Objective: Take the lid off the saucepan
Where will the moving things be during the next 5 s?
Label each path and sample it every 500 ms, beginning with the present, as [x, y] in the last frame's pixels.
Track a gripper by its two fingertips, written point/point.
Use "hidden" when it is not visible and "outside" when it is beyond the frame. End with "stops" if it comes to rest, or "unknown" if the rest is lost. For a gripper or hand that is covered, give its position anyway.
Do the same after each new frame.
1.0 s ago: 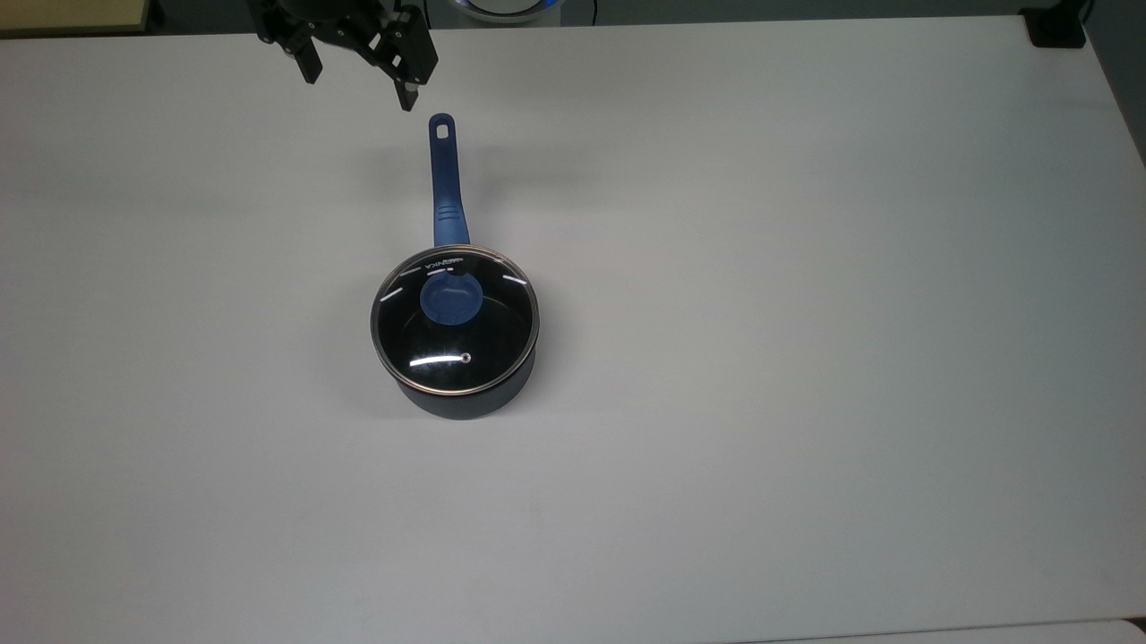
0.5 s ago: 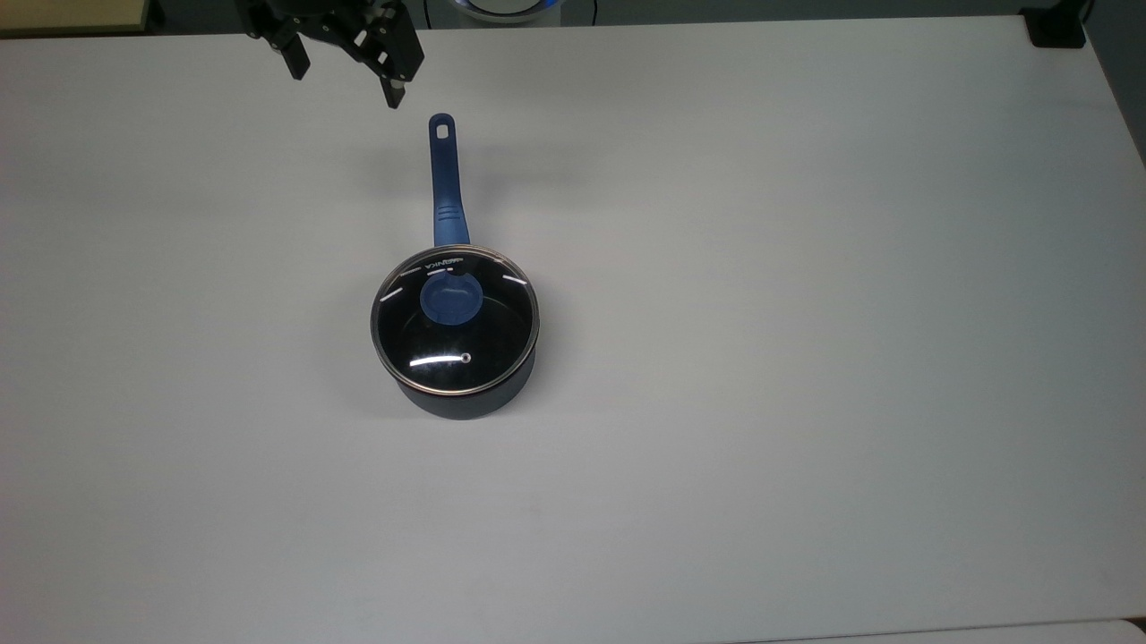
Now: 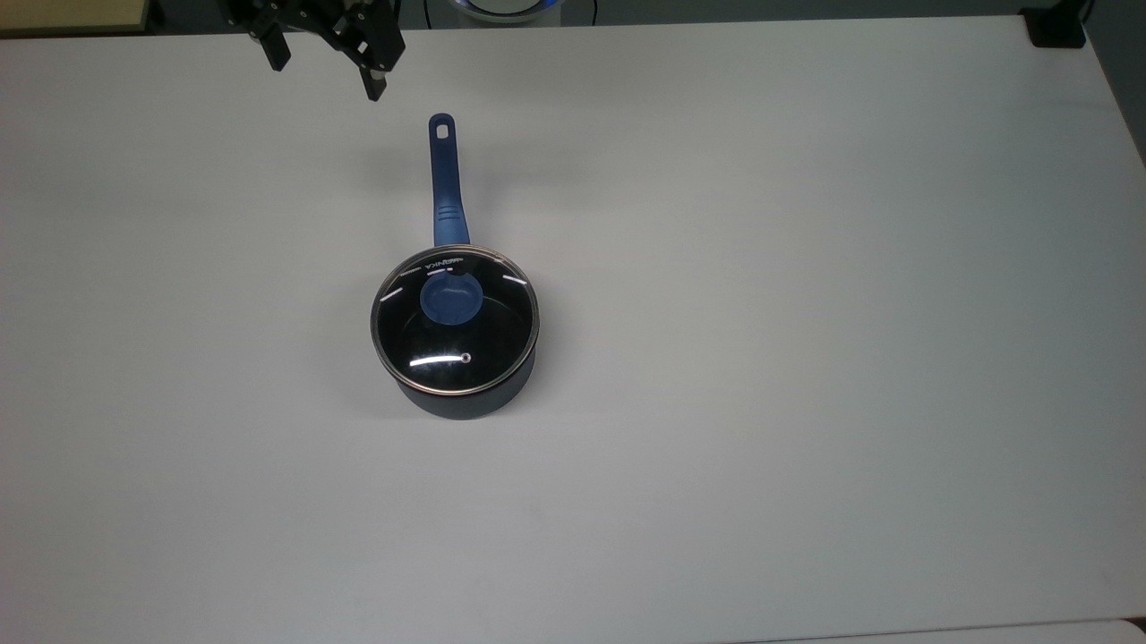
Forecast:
glass lid with blue knob: [455, 318] [455, 318] [455, 318] [455, 318] [455, 318] [455, 318] [456, 319] [458, 322] [460, 325] [447, 323] [466, 273]
gripper: [292, 70]/[377, 97] [302, 74]/[387, 99] [312, 65]/[397, 90] [313, 63]/[398, 88] [337, 150]/[422, 172] [390, 241]/[473, 264] [429, 290]/[508, 315] [432, 296]/[502, 316] [434, 301]/[491, 316] [419, 294]/[477, 309] [429, 248]/[492, 260]

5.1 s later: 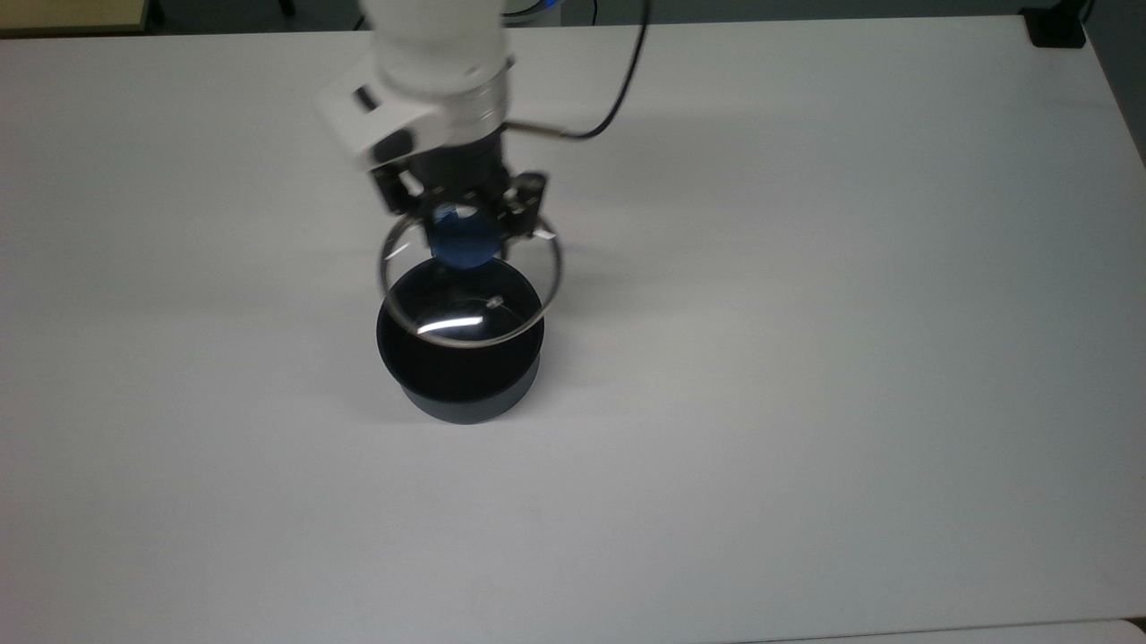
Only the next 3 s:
glass lid with blue knob: [469, 267] [611, 225] [664, 209] [664, 215] stops
gripper: [443, 239]/[507, 251] [587, 206]/[647, 209] [652, 189]/[705, 189] [648, 197]/[698, 196] [647, 196]/[697, 195] [640, 197]/[700, 198] [613, 197]/[690, 204]

